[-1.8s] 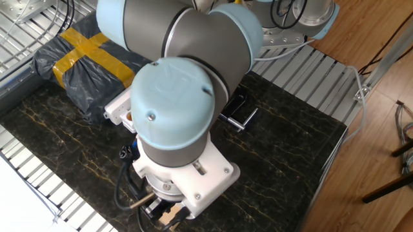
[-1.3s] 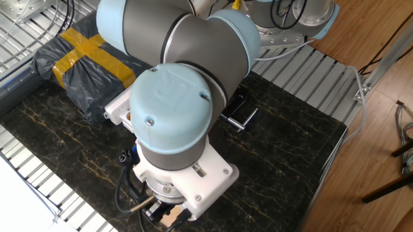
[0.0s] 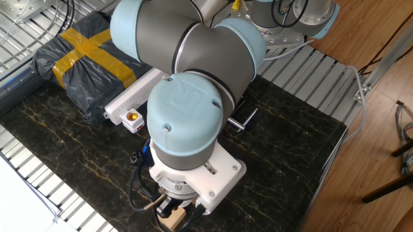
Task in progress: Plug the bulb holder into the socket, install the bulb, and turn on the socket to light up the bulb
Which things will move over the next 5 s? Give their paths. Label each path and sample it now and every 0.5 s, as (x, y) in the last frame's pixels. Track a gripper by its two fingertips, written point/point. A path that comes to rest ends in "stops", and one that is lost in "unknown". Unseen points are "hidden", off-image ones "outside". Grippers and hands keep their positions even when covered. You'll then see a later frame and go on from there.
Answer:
white light bulb: (182, 197) (182, 197) (182, 197) (182, 197) (181, 197) (175, 190) (165, 179) (163, 170) (160, 161) (160, 151) (160, 136)
gripper: (194, 184)/(176, 205) (193, 186)/(176, 205) (192, 187)/(175, 206) (191, 188)/(178, 204) (190, 190)/(180, 202) (187, 188)/(180, 197) (175, 175)/(167, 184) (163, 160)/(159, 166) (165, 158)/(159, 166) (164, 140)/(163, 143) (164, 131)/(163, 132)

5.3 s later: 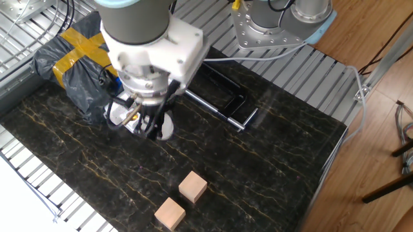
white light bulb: (161, 128) (148, 117) (137, 111) (133, 109) (129, 107) stops
gripper: (165, 124)/(164, 125) (153, 110)/(153, 111) (139, 106)/(139, 107) (136, 103)/(136, 103) (132, 101)/(132, 102) stops

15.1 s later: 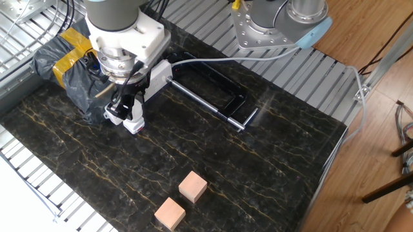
gripper: (138, 108)/(138, 108) (138, 109)/(137, 109) (139, 110)/(138, 110) (139, 110)/(138, 111) (140, 111)/(139, 111) (140, 110)/(140, 110) (142, 110)/(142, 110) (144, 110)/(144, 110) (145, 110)/(145, 110) (146, 111)/(141, 112) (150, 110)/(130, 113)

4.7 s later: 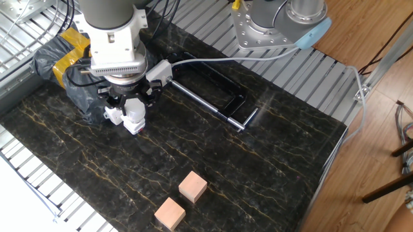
gripper: (148, 110)/(134, 112) (152, 109)/(128, 113) (151, 107)/(127, 112) (149, 105)/(125, 114) (150, 100)/(128, 114) (149, 100)/(131, 118) (150, 96)/(137, 118) (145, 95)/(136, 118) (141, 96)/(134, 118) (141, 98)/(135, 115) (141, 102)/(137, 112)

